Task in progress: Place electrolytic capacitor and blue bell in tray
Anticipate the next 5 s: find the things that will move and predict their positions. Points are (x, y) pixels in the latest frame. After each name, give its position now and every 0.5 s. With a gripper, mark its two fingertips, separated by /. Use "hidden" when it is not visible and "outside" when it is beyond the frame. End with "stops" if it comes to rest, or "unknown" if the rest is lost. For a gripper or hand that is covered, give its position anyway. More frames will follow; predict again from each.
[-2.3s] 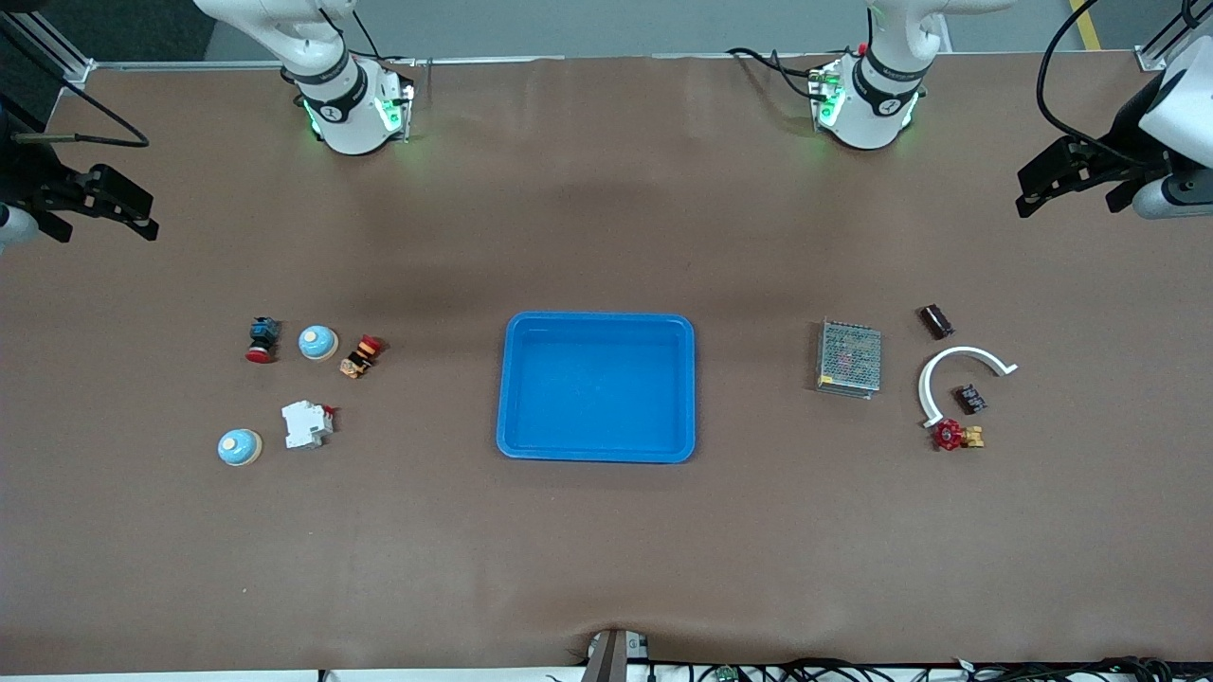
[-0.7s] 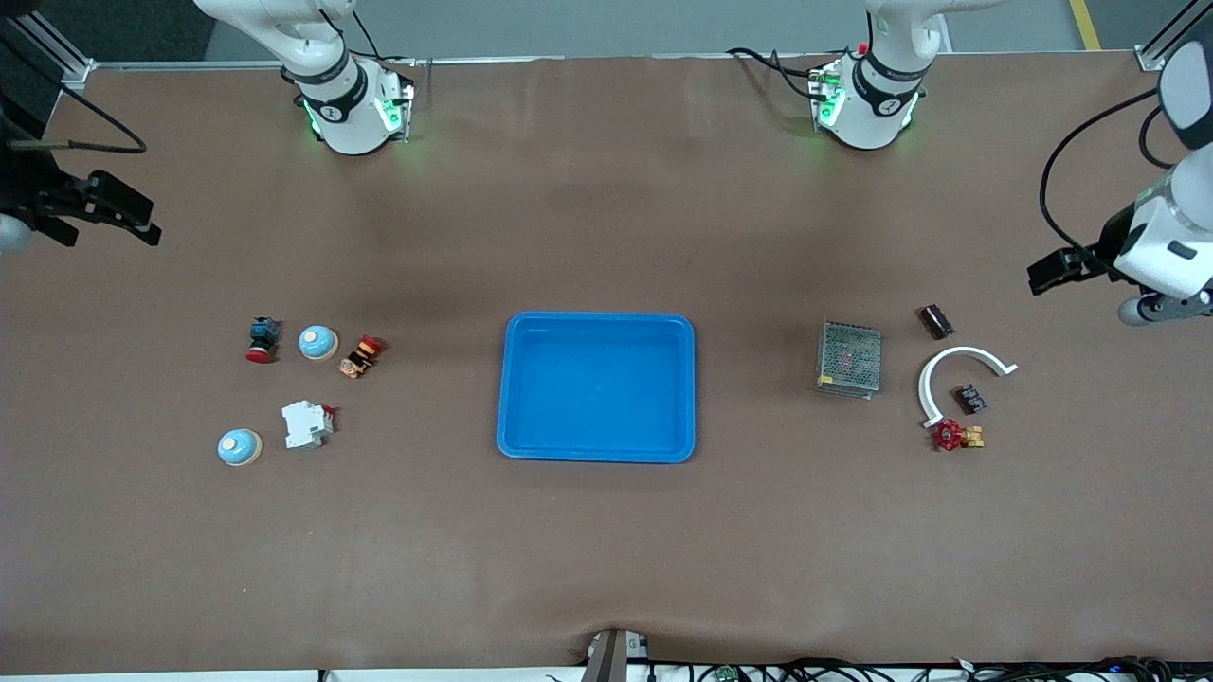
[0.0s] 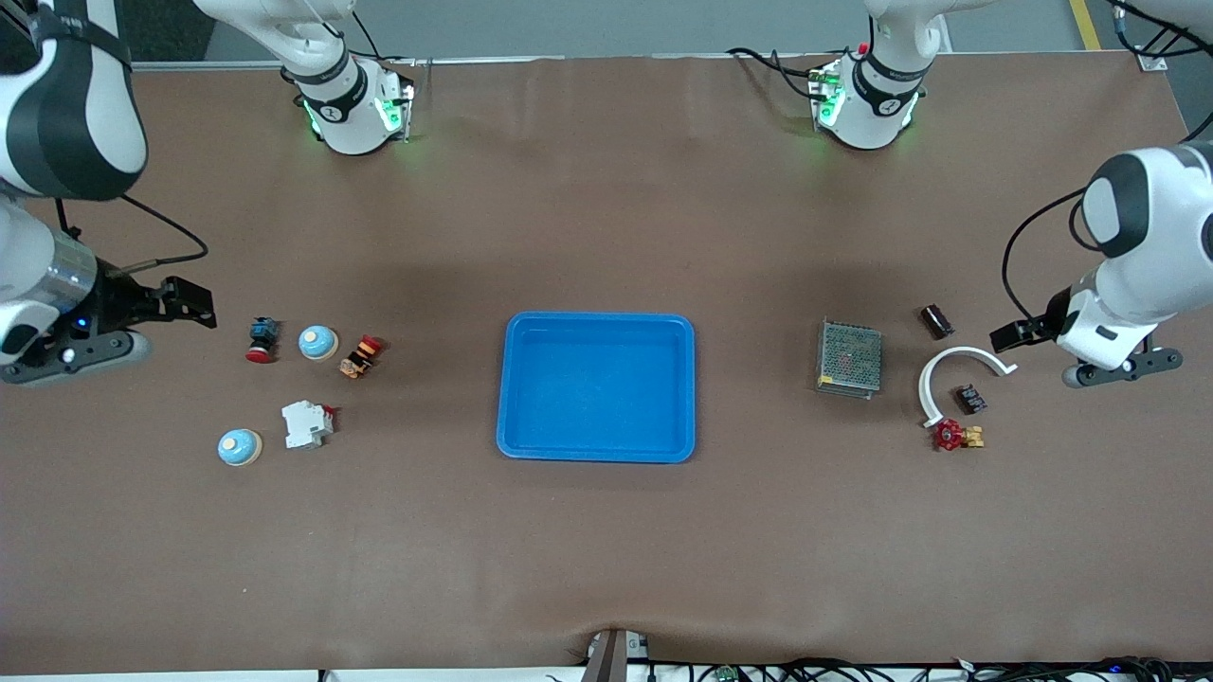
blue bell: (239, 447) (239, 447) (239, 447) (239, 447) (241, 447) (243, 447) (243, 447) (242, 446) (240, 445) (238, 444) (265, 421)
small black electrolytic capacitor: (970, 398) (970, 398) (970, 398) (970, 398) (970, 398) (976, 400) (964, 399) (905, 392) (812, 383) (720, 374) (663, 374)
robot's left gripper: (997, 348)/(1053, 335) (978, 373)/(1029, 361) (971, 393)/(1020, 380) (958, 407)/(1005, 394) (952, 406)/(985, 397) (962, 411)/(979, 406) (968, 399)/(987, 393) (905, 400)/(923, 393) (812, 387)/(829, 377) (713, 370)/(730, 358) (653, 365)/(668, 353)
robot's right gripper: (144, 343)/(212, 323) (161, 391)/(215, 352) (186, 430)/(227, 385) (200, 450)/(234, 403) (211, 457)/(244, 412) (221, 460)/(253, 417) (226, 462)/(258, 419) (230, 461)/(256, 425) (232, 458)/(254, 428) (223, 456)/(246, 426) (229, 437)/(258, 410)

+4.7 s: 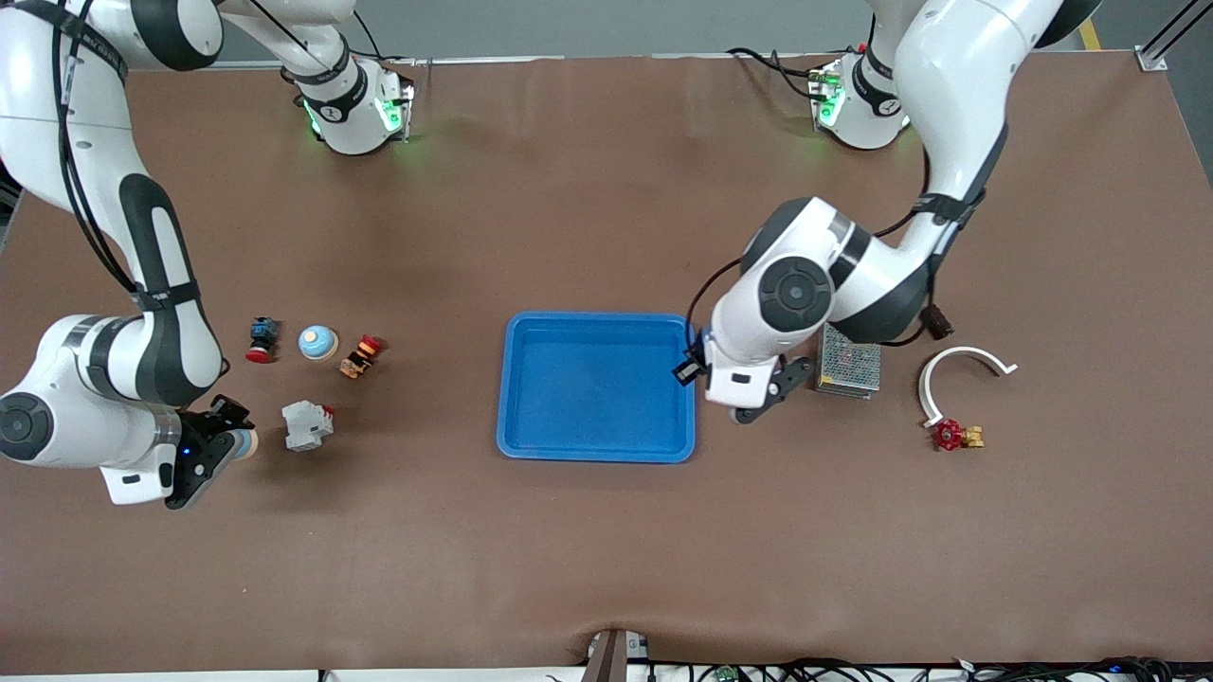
blue bell: (237, 443) (281, 408) (364, 371) (471, 345) (530, 340) (546, 342) hidden hidden hidden hidden (550, 352)
small black electrolytic capacitor: (686, 371) (650, 375) (630, 377) hidden (652, 366) stops
robot's left gripper: (689, 368)/(705, 356) (642, 372)/(657, 360) (635, 371)/(649, 360) (639, 378)/(660, 360) (641, 406)/(678, 372) (688, 424)/(730, 389) (754, 409)/(806, 380) (829, 394)/(884, 369) (861, 379)/(915, 354) (901, 368)/(951, 346) (913, 357)/(959, 334)
robot's right gripper: (222, 455)/(246, 425) (241, 419)/(274, 395) (343, 366)/(386, 358) (450, 334)/(492, 335) (517, 326)/(555, 330) (528, 335)/(563, 338) (532, 329)/(566, 330) (528, 342)/(561, 343) (531, 349)/(564, 349) (533, 351)/(566, 351) (527, 349)/(575, 349)

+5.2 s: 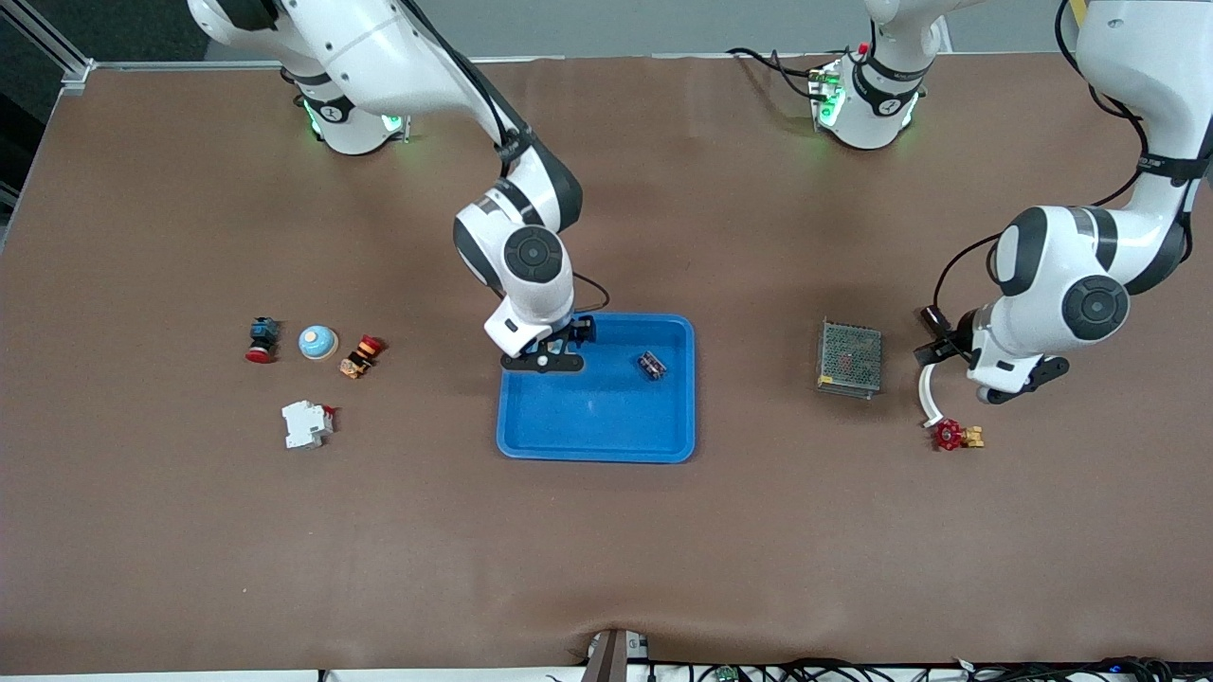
dark brown electrolytic capacitor: (936, 320) (936, 320) (936, 320) (938, 330) (940, 342) (943, 370) (910, 396) (828, 407) (744, 410) (692, 412) (672, 413)
robot's left gripper: (921, 354)/(966, 331) (932, 340)/(974, 317) (929, 332)/(959, 314) (929, 331)/(943, 323) (932, 351)/(946, 343) (938, 382)/(952, 374) (904, 409)/(918, 398) (826, 422)/(837, 408) (733, 420)/(743, 404) (668, 428)/(675, 412) (647, 423)/(653, 408)
robot's right gripper: (526, 341)/(575, 342) (494, 294)/(551, 291) (372, 286)/(434, 266) (246, 311)/(301, 274) (236, 345)/(283, 306) (263, 349)/(306, 311) (266, 361)/(304, 322) (284, 359)/(319, 322) (292, 361)/(326, 325) stops

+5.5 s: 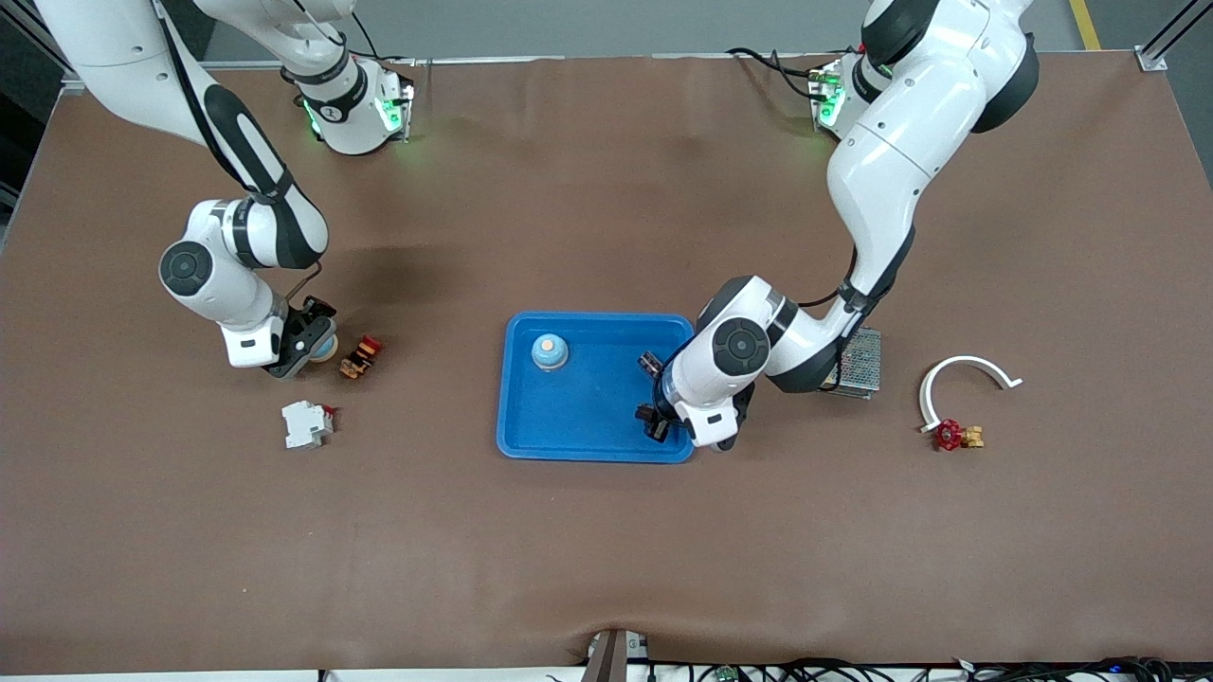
blue bell: (318, 343) (314, 349) (311, 350) (296, 347) (300, 339) (400, 345) (493, 374) (519, 396) (533, 406) (542, 409) (547, 408)
robot's left gripper: (648, 425)/(657, 405) (661, 448)/(680, 402) (749, 454)/(780, 407) (872, 408)/(925, 371) (1011, 350)/(1080, 320) (1026, 316)/(1105, 292) (1057, 284)/(1141, 265) (1044, 246)/(1129, 233) (1052, 240)/(1137, 228) (1047, 241)/(1131, 229) (1042, 240)/(1127, 229)
robot's right gripper: (295, 365)/(328, 331) (301, 362)/(324, 336) (299, 363)/(323, 337) (269, 357)/(295, 332) (274, 348)/(308, 325) (392, 330)/(432, 317) (481, 371)/(519, 362) (495, 395)/(532, 389) (517, 406)/(552, 399) (526, 409)/(559, 402) (534, 409)/(566, 402)

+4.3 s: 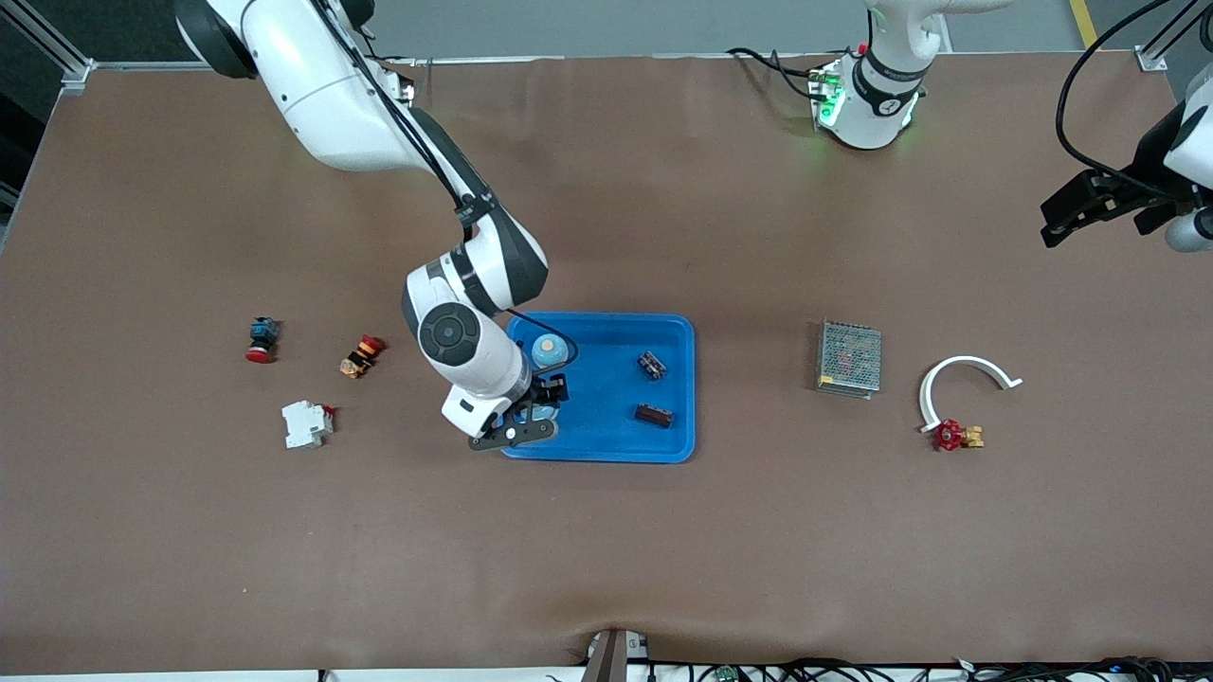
robot's right gripper: (521, 409)/(555, 402) (530, 410)/(562, 403) (531, 409)/(569, 401) (526, 412)/(574, 401) (500, 362)/(555, 348) (423, 281)/(487, 265) (267, 229)/(343, 220) (89, 244)/(168, 236) (51, 273)/(133, 269) (53, 295)/(134, 292) (50, 268)/(128, 269)

